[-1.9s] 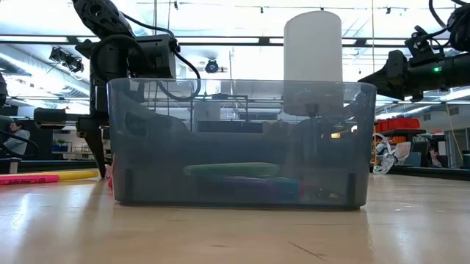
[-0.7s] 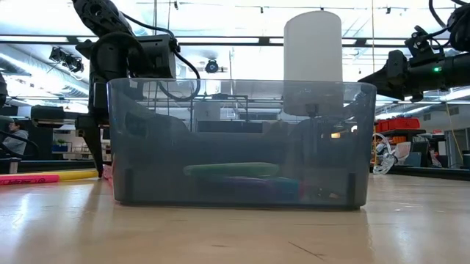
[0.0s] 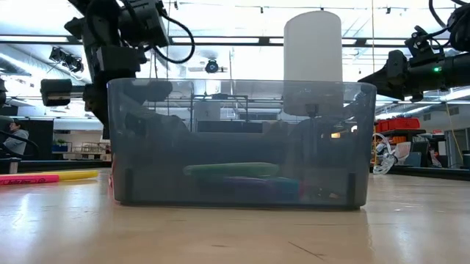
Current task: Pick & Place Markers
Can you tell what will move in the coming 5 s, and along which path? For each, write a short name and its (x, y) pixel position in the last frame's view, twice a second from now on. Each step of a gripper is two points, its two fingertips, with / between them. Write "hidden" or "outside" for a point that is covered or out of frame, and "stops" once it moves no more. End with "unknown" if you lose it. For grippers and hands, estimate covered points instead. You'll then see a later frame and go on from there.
red marker: hidden (117, 128) (108, 109) (115, 82) (123, 55) (136, 35) (173, 42) (200, 63) (216, 93) (225, 118) hidden
robot's left gripper: (133, 141)/(124, 142) (140, 117)/(132, 118) (130, 102)/(124, 101) (132, 68)/(127, 65) (129, 45)/(126, 41) (165, 38)/(163, 34) (203, 43)/(203, 39) (224, 70)/(224, 66) (240, 103)/(241, 101) (254, 124)/(255, 123) (243, 153)/(243, 153)

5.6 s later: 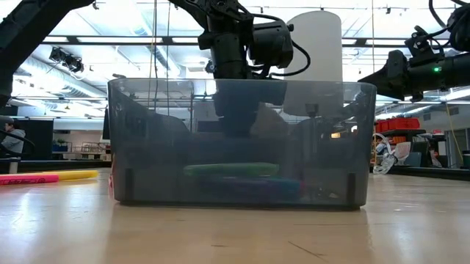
robot's left gripper: (247, 160)/(247, 160) (248, 160)/(248, 160) (247, 160)/(251, 159) (245, 148)/(250, 144) (237, 103)/(244, 93) (188, 80)/(196, 69) (158, 81)/(167, 71) (128, 79)/(140, 69) (69, 88)/(81, 80) (17, 89)/(26, 82) (15, 91)/(24, 82)

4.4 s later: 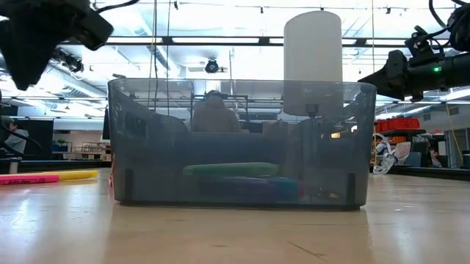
robot's left gripper: (24, 91)/(35, 84) (14, 88)/(22, 78) (5, 119)/(14, 113) outside/(2, 144) outside/(7, 175) outside outside outside (8, 166)/(16, 172) (24, 173)/(35, 178) (20, 181)/(31, 184)

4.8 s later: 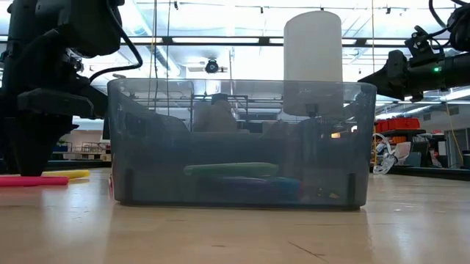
yellow marker: (41, 175) (44, 176) (48, 165) (52, 147) (57, 114) (80, 49) (109, 44) (159, 61) (187, 79) (210, 97) (232, 115)
robot's left gripper: (18, 179)/(32, 184) (19, 182)/(24, 183) (23, 182)/(25, 183) (38, 152)/(39, 152) (54, 115)/(55, 115) (82, 50)/(82, 47) (102, 43)/(101, 40) (150, 67)/(149, 66) (205, 79)/(205, 78) (226, 101)/(227, 101) (232, 114)/(232, 114)

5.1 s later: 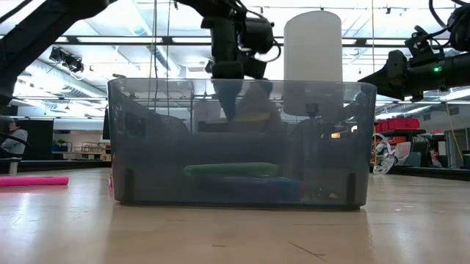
robot's left gripper: (231, 120)/(231, 120) (233, 146)/(233, 146) (234, 163)/(234, 163) (230, 166)/(230, 167) (234, 164)/(234, 166) (238, 145)/(239, 145) (231, 113)/(235, 108) (228, 85)/(235, 76) (221, 69)/(231, 58) (161, 76)/(172, 65) (112, 72)/(120, 60)

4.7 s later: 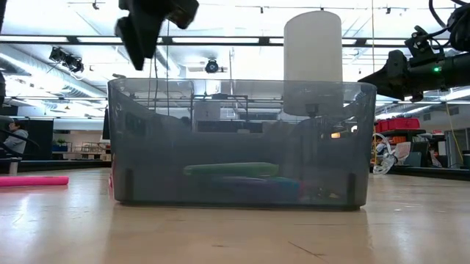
pink marker: (23, 181) (23, 181) (23, 181) (23, 181) (23, 181) (23, 181) (23, 181) (23, 182) (23, 182) (21, 183) (26, 154)
robot's left gripper: (140, 70)/(150, 58) (90, 74)/(98, 62) (49, 67)/(49, 51) (52, 77)/(52, 61) (45, 109)/(45, 101) (24, 146)/(19, 142) (24, 176)/(14, 180) (24, 187)/(11, 194) (21, 190)/(16, 193) (18, 191)/(16, 192) (25, 177)/(24, 177)

